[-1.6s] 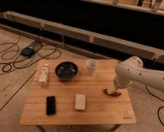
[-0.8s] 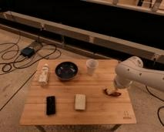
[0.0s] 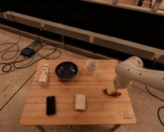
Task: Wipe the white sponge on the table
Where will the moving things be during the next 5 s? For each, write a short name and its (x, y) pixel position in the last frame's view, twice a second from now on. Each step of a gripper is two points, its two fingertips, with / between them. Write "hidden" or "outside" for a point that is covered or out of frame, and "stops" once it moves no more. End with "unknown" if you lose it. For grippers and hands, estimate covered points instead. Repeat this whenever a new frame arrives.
white sponge: (80, 102) (80, 102) (80, 102) (80, 102) (80, 102) (80, 102) (80, 102) (81, 102) (83, 101) (86, 100) (88, 99)
robot's right gripper: (109, 93)/(126, 88) (109, 93)/(126, 88) (103, 95)/(120, 89) (91, 100)/(107, 94) (80, 105)/(96, 98) (75, 104)/(90, 97) (73, 101)/(88, 95) (74, 100)/(88, 94) (79, 100)/(85, 97) (84, 97)/(85, 97) (87, 95)/(88, 94)

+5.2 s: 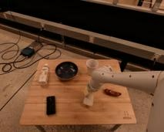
white sponge: (89, 98) (90, 96) (90, 94) (86, 92) (84, 94) (85, 99) (88, 103) (95, 101) (94, 95) (87, 96) (81, 96)
robot's right gripper: (88, 94)/(88, 94) (89, 92)/(90, 92) (89, 90)/(90, 89) (84, 88)/(85, 88) (80, 90)/(81, 89) (79, 94)/(80, 94) (86, 99)/(87, 98) (94, 96)/(95, 95) (93, 90)/(94, 89) (85, 89)/(86, 89) (80, 94)/(81, 94)

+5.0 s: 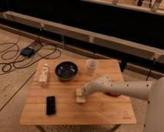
white sponge: (81, 96) (86, 99) (92, 101) (93, 101) (90, 97) (86, 92) (86, 96) (87, 99) (91, 97) (92, 94) (87, 93)
robot's right gripper: (80, 94)/(81, 94) (81, 100)/(81, 100) (88, 102)/(88, 102) (96, 97)/(97, 96) (92, 91)/(92, 91) (85, 90)/(86, 90) (83, 94)/(83, 94) (84, 97)/(85, 97) (92, 93)/(93, 93) (91, 90)/(92, 89) (86, 88)/(86, 88)

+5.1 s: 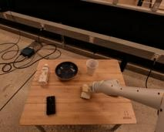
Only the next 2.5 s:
white sponge: (86, 92) (82, 97) (83, 100) (89, 98) (91, 96) (91, 94)
robot's right gripper: (84, 89)/(85, 88) (78, 93)/(79, 93) (79, 96)/(80, 96) (88, 94)/(89, 93) (88, 92)/(89, 91) (85, 90)/(92, 88)

